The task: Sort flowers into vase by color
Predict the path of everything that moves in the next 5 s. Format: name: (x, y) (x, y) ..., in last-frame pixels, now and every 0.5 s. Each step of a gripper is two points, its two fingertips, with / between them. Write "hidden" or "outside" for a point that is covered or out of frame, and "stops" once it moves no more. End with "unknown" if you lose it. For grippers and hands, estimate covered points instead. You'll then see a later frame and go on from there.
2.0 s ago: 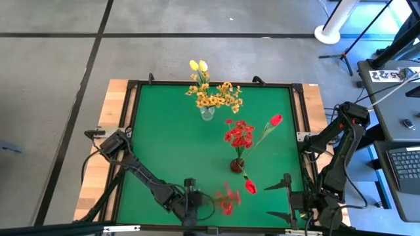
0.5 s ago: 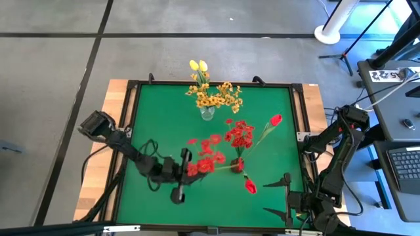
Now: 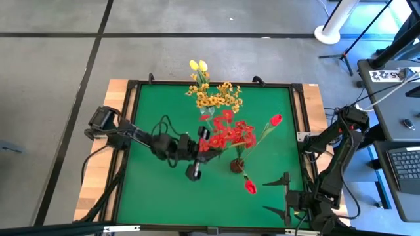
red poppy bunch: (224, 133) (233, 134) (242, 134) (250, 135) (253, 135) (258, 141) (262, 146) (267, 150) stops
robot's left gripper: (219, 153)/(219, 153) (238, 149)/(238, 149) (244, 153)/(244, 153) (243, 153)/(243, 153) (245, 150)/(245, 150) (250, 153)/(250, 153) (251, 155)/(251, 159) (250, 158)/(250, 166) (250, 157)/(250, 166) (245, 155)/(246, 165) (230, 154)/(231, 164)

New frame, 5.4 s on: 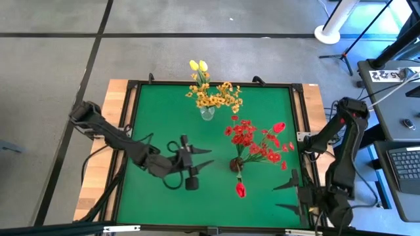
robot's left gripper: (212, 152)/(214, 161) (198, 148)/(199, 157) (189, 135)/(189, 140) (185, 112)/(185, 112) (177, 105)/(177, 105) (168, 108)/(168, 108) (169, 111)/(169, 111) (168, 118)/(168, 118) (169, 122)/(169, 122) stops
robot's right gripper: (275, 206)/(272, 191) (272, 182)/(270, 176) (287, 152)/(287, 151) (292, 130)/(292, 129) (301, 126)/(301, 125) (288, 140)/(288, 140) (280, 137)/(280, 137) (270, 146)/(270, 146) (266, 146)/(266, 146) (264, 136)/(264, 136) (263, 135)/(263, 135)

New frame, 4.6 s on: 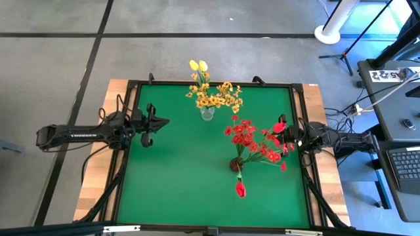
robot's left gripper: (169, 121)/(169, 121) (167, 125)/(167, 125) (167, 129)/(167, 129) stops

